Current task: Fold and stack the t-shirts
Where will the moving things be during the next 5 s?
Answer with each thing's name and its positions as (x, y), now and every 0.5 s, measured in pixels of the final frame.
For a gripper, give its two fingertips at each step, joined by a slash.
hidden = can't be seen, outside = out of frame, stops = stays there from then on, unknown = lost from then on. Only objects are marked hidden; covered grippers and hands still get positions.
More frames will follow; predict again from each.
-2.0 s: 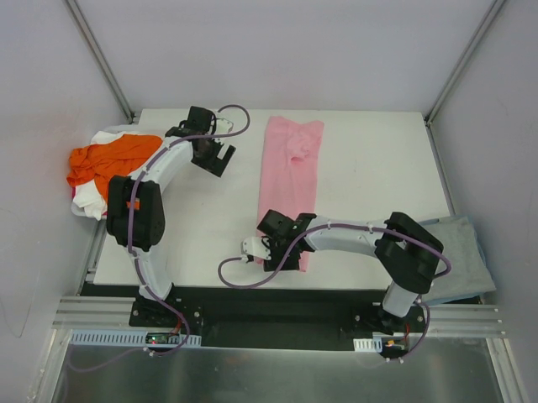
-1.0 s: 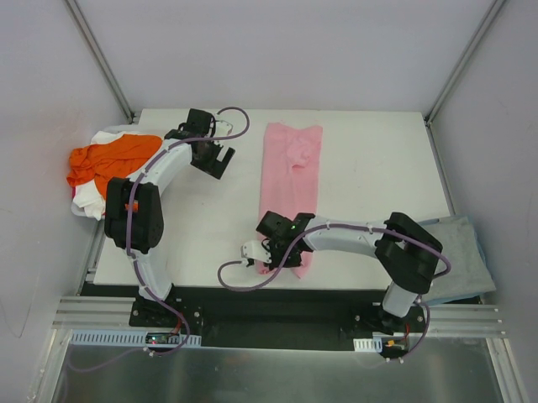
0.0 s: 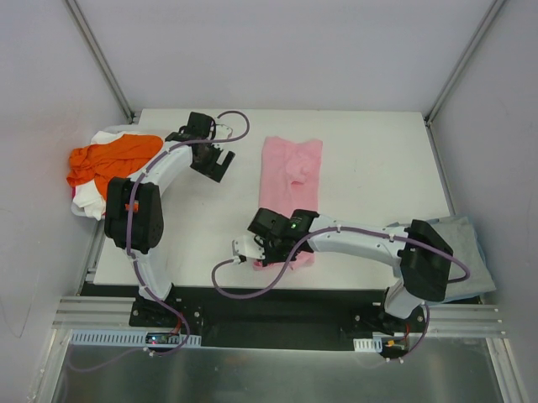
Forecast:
pink t-shirt: (289, 201) (292, 196) (293, 190) (293, 187) (293, 184) (293, 183) (293, 183) (294, 183) (296, 179) stops
robot's right gripper: (281, 255)/(281, 255) (293, 227)/(293, 227) (296, 208)/(296, 208) (296, 195)/(296, 194) (296, 193)/(296, 193) (295, 188)/(295, 188) (292, 194)/(294, 180) (294, 189)/(297, 172) (302, 180)/(306, 165) (304, 175)/(309, 159) (312, 197)/(319, 172)

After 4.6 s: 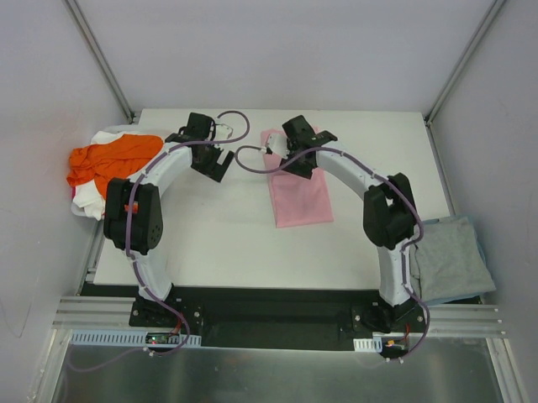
pink t-shirt: (297, 177) (297, 177) (297, 177) (297, 177) (297, 177) (297, 176) (296, 175) (289, 198) (277, 225) (271, 245) (269, 240)
robot's right gripper: (306, 172)/(312, 154) (316, 213)/(322, 188) (307, 234)/(311, 211) (302, 233)/(305, 212) (301, 228)/(305, 207) (301, 222)/(303, 207) (301, 214)/(302, 212) (293, 237)/(293, 236) (285, 266)/(284, 265) (280, 284)/(279, 283) (273, 252)/(273, 251)

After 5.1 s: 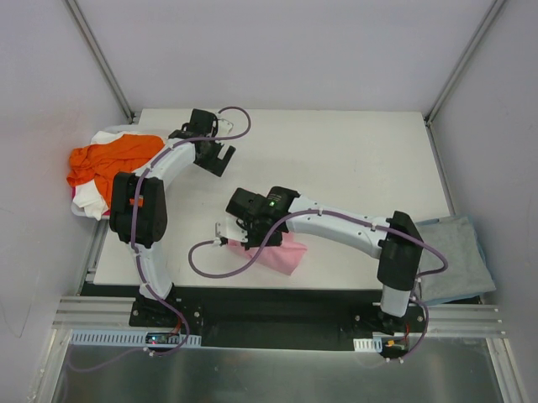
pink t-shirt: (268, 239) (268, 215) (265, 220) (262, 220) (259, 219) (257, 218) (254, 216) stops
robot's left gripper: (196, 159)/(220, 172) (193, 157)/(217, 171) (193, 157)/(217, 171) (193, 157)/(217, 171) (192, 161)/(216, 175) (190, 160)/(214, 174) (189, 158)/(214, 171) (189, 158)/(214, 171) (188, 157)/(213, 171) (187, 155)/(212, 169) (184, 149)/(210, 163)
robot's right gripper: (271, 242)/(271, 240) (267, 223)/(267, 221) (263, 234)/(262, 233) (259, 230)/(259, 228) (265, 205)/(265, 204) (261, 199)/(261, 198) (258, 197)/(258, 195) (257, 199)/(253, 187) (250, 186)/(246, 166) (256, 189)/(253, 169) (255, 196)/(253, 174)

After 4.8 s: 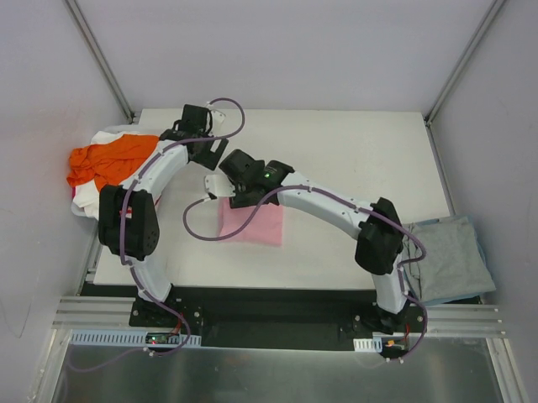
robot's left gripper: (184, 149)/(210, 163) (184, 150)/(210, 163) (185, 151)/(210, 165) (185, 151)/(210, 165) (185, 152)/(211, 166) (186, 153)/(211, 166) (180, 151)/(206, 164) (180, 151)/(206, 165) (179, 151)/(205, 164) (184, 152)/(210, 166) (203, 173)/(226, 190)
robot's right gripper: (258, 192)/(255, 170) (258, 208)/(255, 186) (255, 218)/(251, 197) (254, 218)/(250, 197) (249, 215)/(246, 194) (245, 212)/(242, 191) (245, 204)/(242, 184) (243, 199)/(240, 180) (243, 194)/(241, 174) (253, 179)/(254, 157) (299, 173)/(303, 151)

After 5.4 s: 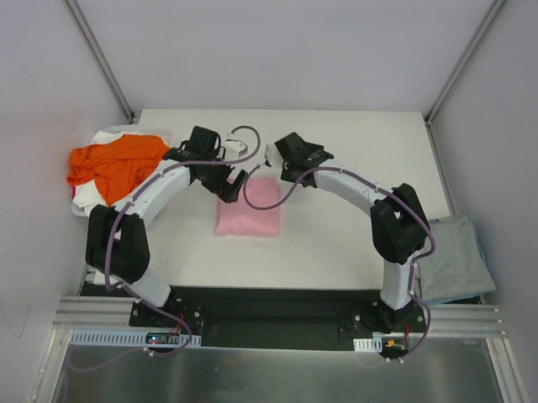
robot's left gripper: (217, 183)/(237, 199) (226, 180)/(246, 194) (225, 178)/(246, 196) (231, 188)/(249, 207) (233, 184)/(251, 202) (227, 183)/(246, 201) (227, 180)/(247, 198) (222, 158)/(245, 177) (191, 160)/(215, 173) (182, 158)/(208, 170) (183, 156)/(208, 167)
robot's right gripper: (313, 172)/(318, 151) (339, 167)/(347, 148) (342, 167)/(352, 148) (342, 170)/(351, 151) (341, 171)/(351, 152) (343, 178)/(352, 160) (341, 179)/(351, 162) (328, 187)/(338, 168) (301, 208)/(305, 186) (280, 219)/(280, 197) (253, 226)/(252, 204)

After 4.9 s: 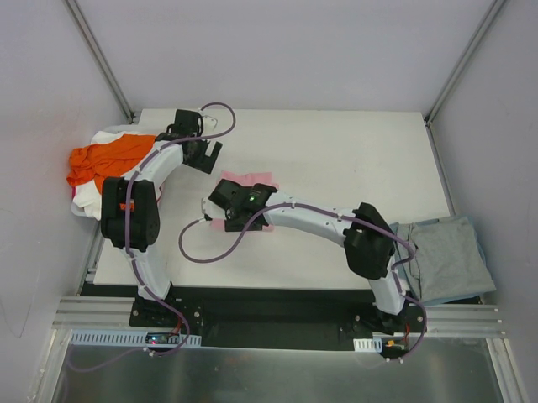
robot's left gripper: (182, 158)/(208, 169) (183, 155)/(209, 166) (184, 155)/(209, 166) (186, 156)/(211, 167) (194, 159)/(218, 170) (212, 166)/(233, 177) (216, 173)/(236, 183) (219, 179)/(238, 188) stops
robot's right gripper: (256, 218)/(255, 196) (252, 237)/(249, 214) (252, 238)/(249, 214) (255, 236)/(252, 210) (258, 231)/(257, 204) (264, 234)/(263, 207) (266, 233)/(264, 207) (268, 234)/(266, 208) (268, 234)/(266, 208) (268, 232)/(266, 206) (267, 227)/(266, 201)

